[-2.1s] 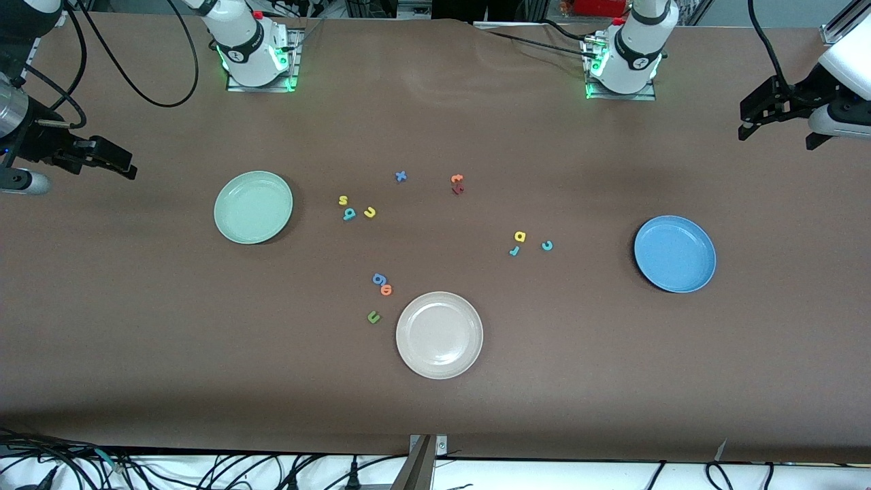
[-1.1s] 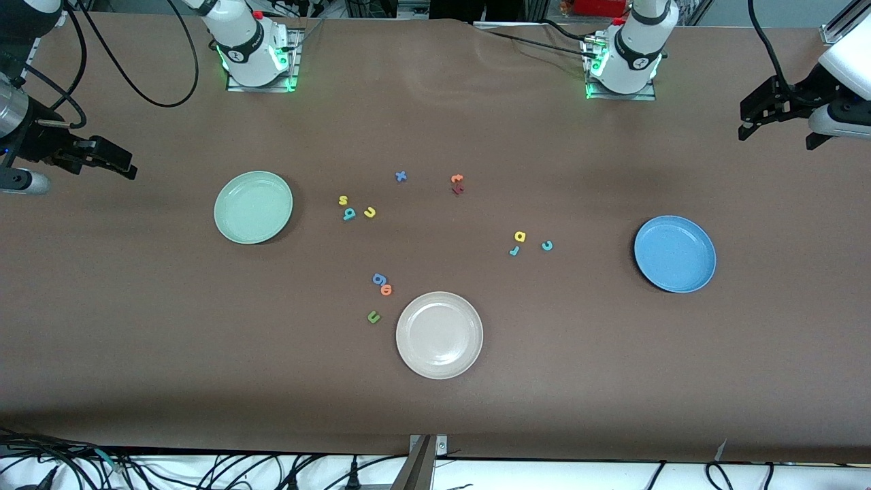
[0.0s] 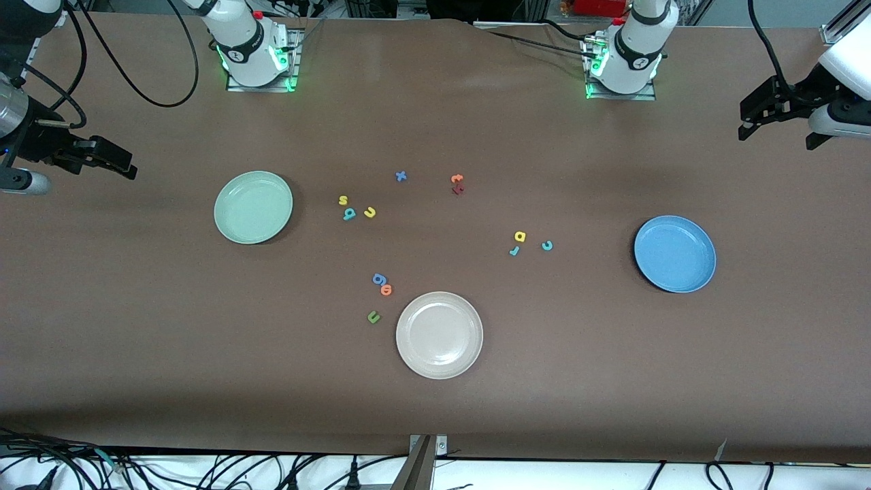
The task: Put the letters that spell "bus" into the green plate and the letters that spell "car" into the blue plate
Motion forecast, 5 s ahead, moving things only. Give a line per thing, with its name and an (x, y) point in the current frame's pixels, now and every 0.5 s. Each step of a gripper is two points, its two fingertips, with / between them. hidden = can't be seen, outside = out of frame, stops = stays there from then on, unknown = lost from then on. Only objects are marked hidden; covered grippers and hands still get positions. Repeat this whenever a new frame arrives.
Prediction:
robot's left gripper: (742, 135)/(804, 144) (742, 135)/(804, 144) (742, 135)/(804, 144) (743, 135)/(805, 144) (743, 135)/(805, 144) (743, 135)/(805, 144) (743, 135)/(806, 143) (745, 134)/(807, 143) (760, 137)/(823, 143) (730, 176)/(784, 182) (666, 227)/(711, 236)
robot's right gripper: (83, 170)/(133, 175) (83, 170)/(133, 175) (83, 170)/(133, 175) (83, 170)/(133, 175) (84, 170)/(134, 174) (102, 171)/(152, 174) (162, 177)/(210, 174) (228, 195)/(272, 187) (293, 208)/(333, 194) (345, 210)/(367, 200) (362, 212)/(380, 202)

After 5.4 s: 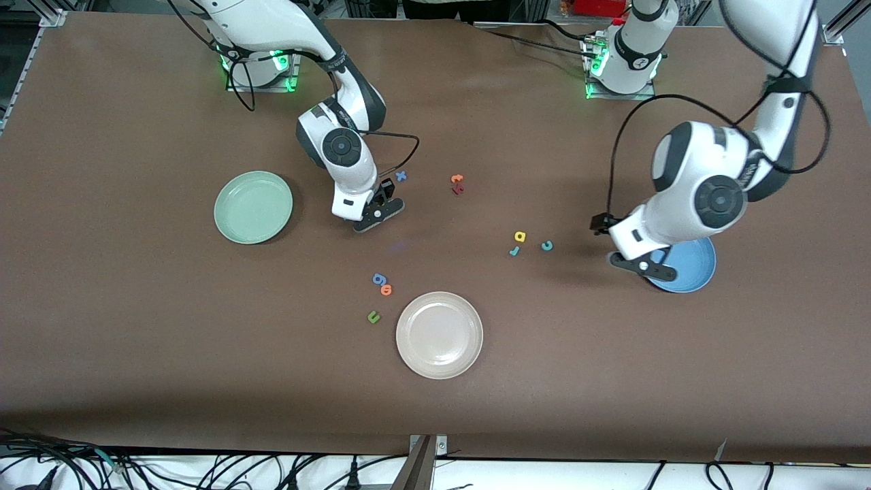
robot's left gripper: (598, 230)/(636, 241) (551, 236)/(588, 241) (542, 254)/(575, 260) (537, 253)/(568, 245) (538, 255)/(565, 240) (541, 252)/(568, 236) (538, 252)/(565, 235) (535, 252)/(565, 239) (530, 252)/(560, 242) (531, 250)/(557, 240) (533, 245)/(556, 236)
robot's right gripper: (364, 214)/(380, 206) (368, 217)/(382, 210) (375, 217)/(379, 215) (359, 219)/(362, 218) (274, 221)/(278, 219) (253, 219)/(274, 211) (288, 208)/(324, 200) (323, 210)/(353, 206) (336, 214)/(357, 211) stops

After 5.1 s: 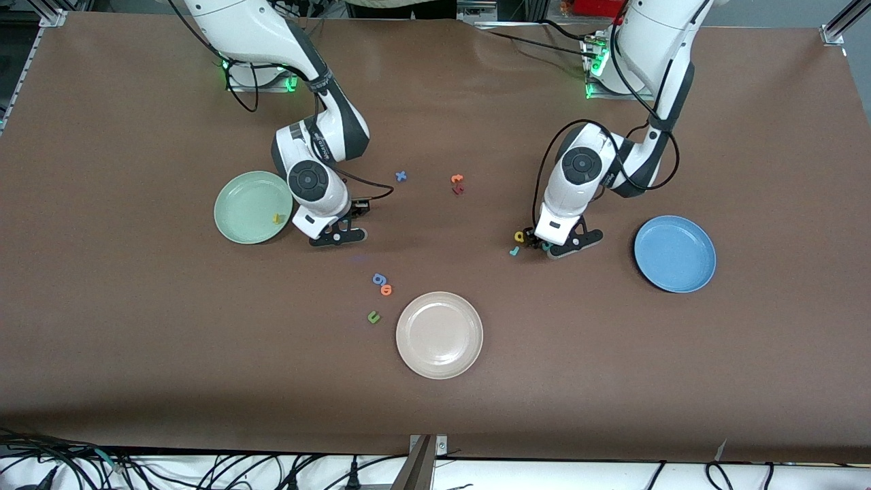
teal letter c: (547, 245) (547, 245) (547, 245) (547, 245) hidden (614, 257) hidden (669, 255) stops
robot's left gripper: (534, 244)/(555, 236) (535, 244)/(555, 237) (536, 244)/(555, 237) (539, 244)/(551, 239) (564, 254)/(574, 252) (610, 258)/(620, 258) (654, 258)/(665, 260) (670, 249)/(681, 252) (658, 245)/(688, 253) (599, 236)/(632, 243) (529, 233)/(562, 235)
robot's right gripper: (341, 217)/(353, 216) (340, 217)/(351, 216) (287, 218)/(298, 216) (259, 209)/(271, 207) (252, 208)/(286, 204) (291, 197)/(320, 199) (325, 196)/(349, 203) (327, 194)/(346, 199) (330, 195)/(349, 200) (334, 197)/(350, 201) (339, 198)/(346, 200)

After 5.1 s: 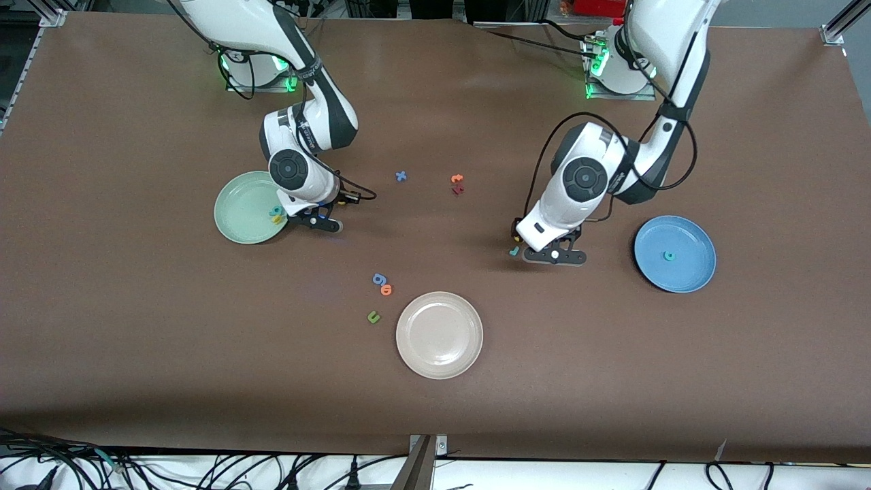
yellow letter a: (520, 237) hidden hidden hidden hidden hidden hidden hidden hidden hidden (660, 263)
robot's left gripper: (521, 238)/(553, 241) (506, 243)/(537, 249) (508, 235)/(538, 242) (510, 233)/(538, 239) (509, 235)/(537, 241) (511, 236)/(534, 241) (517, 238)/(527, 241) (573, 256)/(583, 260) (652, 265)/(663, 271) (663, 259)/(674, 264) (652, 256)/(670, 263)
robot's right gripper: (339, 197)/(346, 199) (293, 196)/(301, 197) (257, 204)/(265, 203) (243, 209)/(261, 207) (225, 208)/(262, 202) (178, 195)/(222, 186) (146, 197)/(195, 192) (72, 166)/(125, 167) (79, 157)/(132, 157) (75, 165)/(128, 166) (69, 170)/(123, 171)

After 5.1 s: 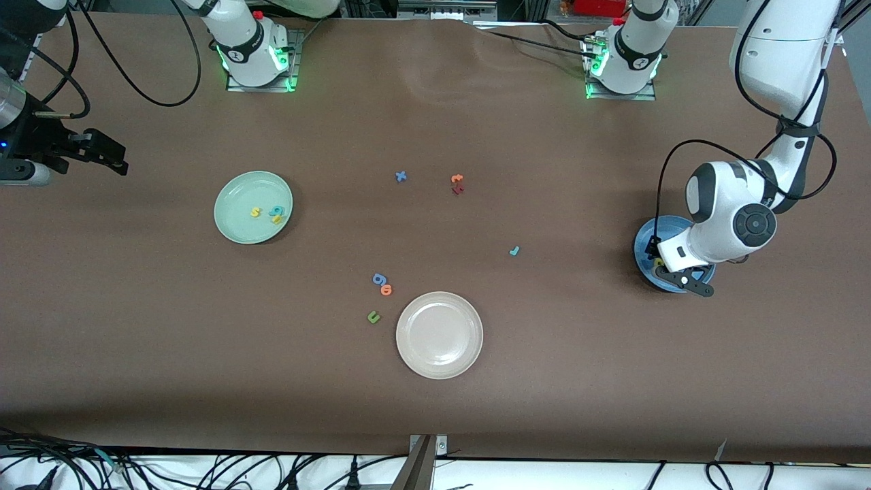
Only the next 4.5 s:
robot's left gripper: (651, 256)/(671, 264) (615, 251)/(639, 259) (548, 243)/(573, 249) (520, 252)/(543, 261) (508, 249)/(529, 259) (505, 244)/(526, 253) (507, 244)/(526, 253) (510, 247)/(524, 253) stops

